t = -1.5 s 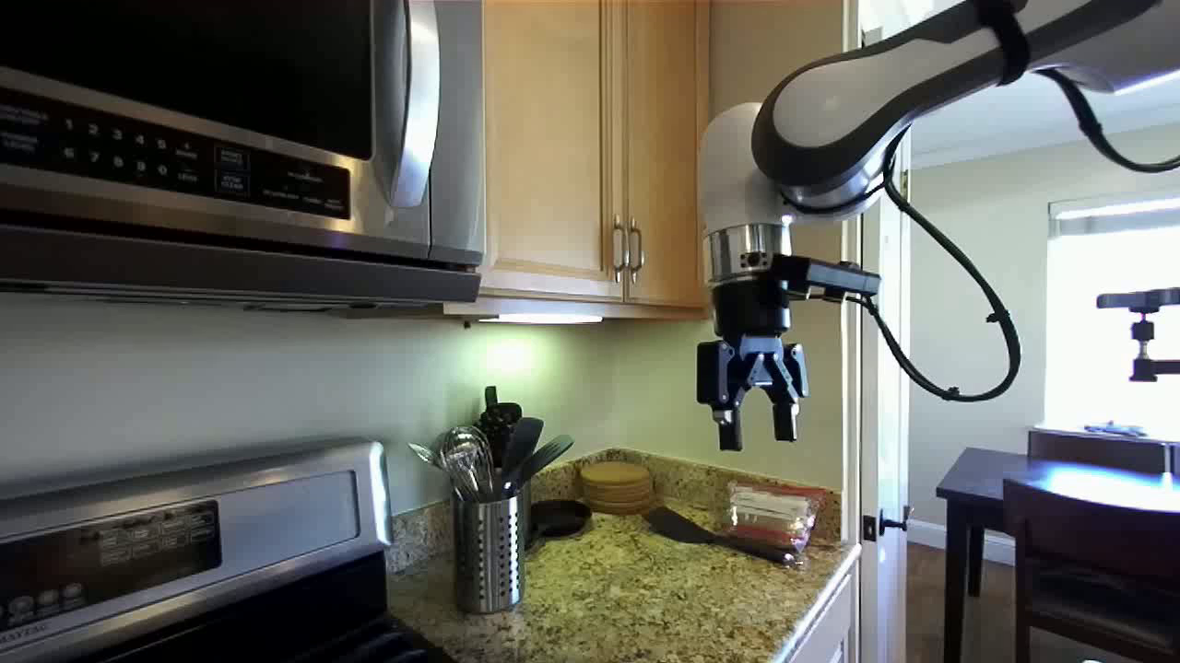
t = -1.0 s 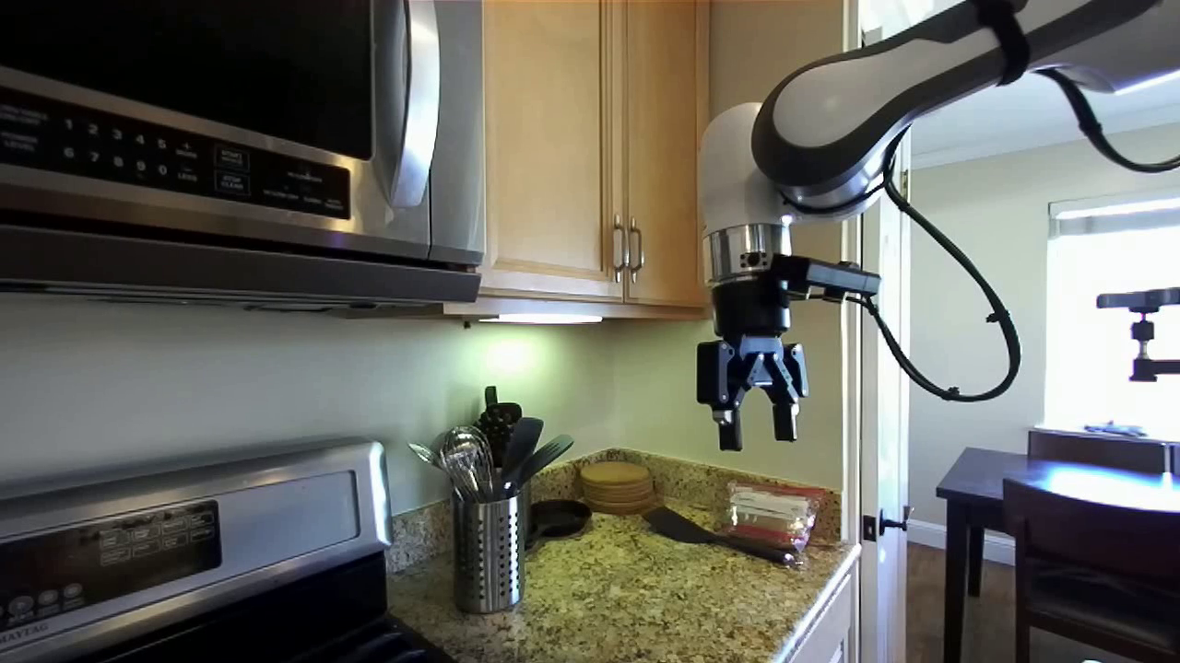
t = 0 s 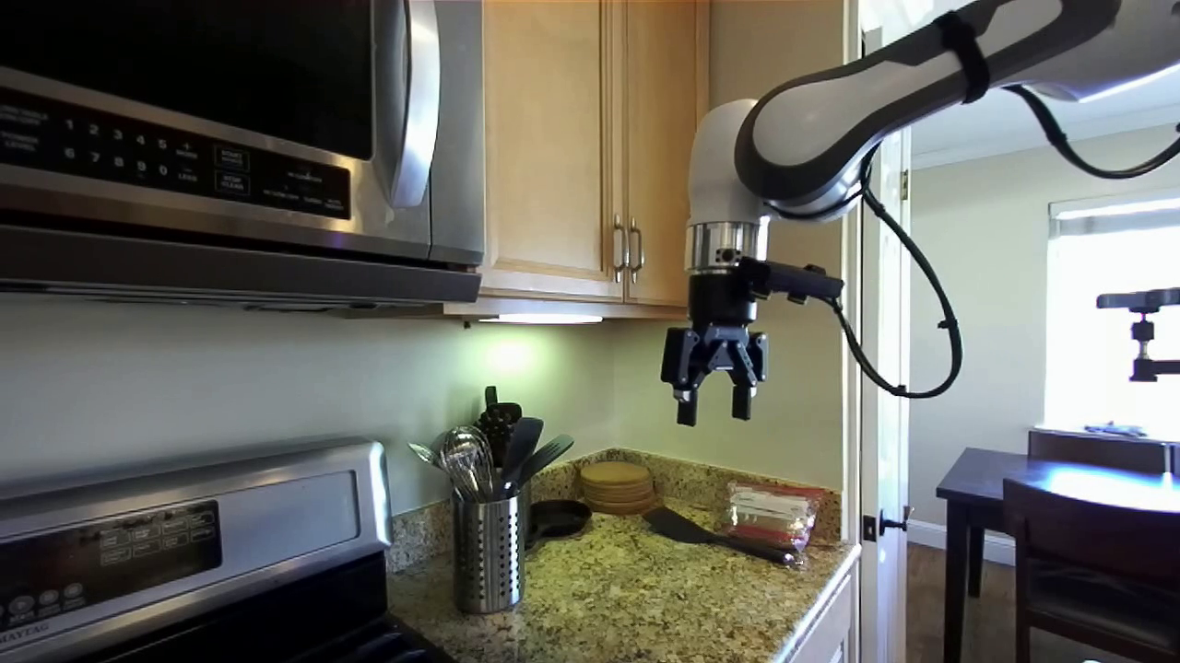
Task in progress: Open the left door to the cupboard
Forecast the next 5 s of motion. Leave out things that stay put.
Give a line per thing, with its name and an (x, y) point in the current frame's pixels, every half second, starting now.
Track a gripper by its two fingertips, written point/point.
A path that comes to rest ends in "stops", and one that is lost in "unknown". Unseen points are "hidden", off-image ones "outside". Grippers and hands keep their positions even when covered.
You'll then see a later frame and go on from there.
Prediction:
gripper: (742, 419)/(693, 425) (691, 377)/(647, 382) (662, 332)/(624, 335) (659, 312)/(624, 315) (657, 306)/(622, 309) (658, 267)/(622, 268) (657, 249)/(619, 246) (646, 251)/(610, 248) (632, 253)/(612, 251) stops

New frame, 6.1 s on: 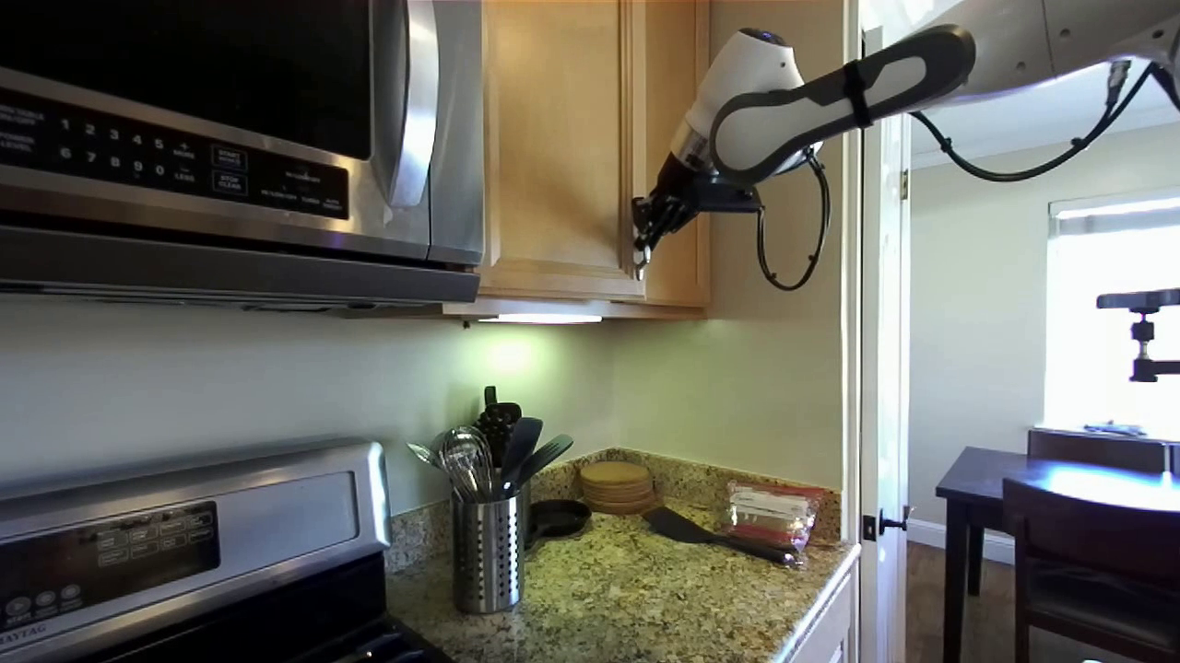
wooden cupboard door with metal handle: (562, 147) (572, 147) (582, 147) (593, 147) (602, 143) stops
gripper: (647, 246)/(640, 246) (668, 239)/(661, 240) (684, 233)/(676, 233) (698, 224)/(689, 225) (702, 200)/(690, 201) (661, 175)/(622, 179) (676, 183)/(617, 190) (700, 200)/(655, 200) (704, 206)/(666, 201) (724, 217)/(696, 220) (771, 229)/(743, 246)

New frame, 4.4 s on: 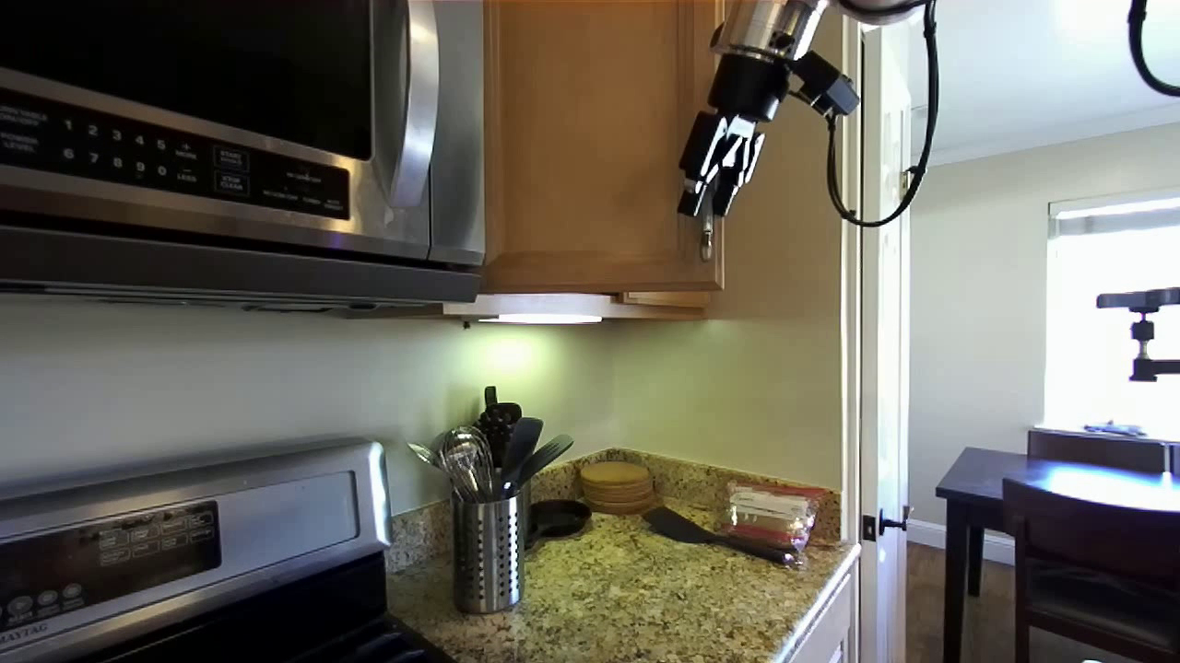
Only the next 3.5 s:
wooden cupboard door with metal handle: (603, 145) (603, 145) (603, 144) (603, 144) (603, 143) (597, 141) (580, 140) (563, 138)
gripper: (715, 213)/(687, 214) (764, 228)/(737, 243) (782, 224)/(752, 245) (734, 252)/(700, 262) (686, 242)/(649, 239) (657, 229)/(623, 221) (623, 215)/(593, 202) (616, 211)/(587, 197)

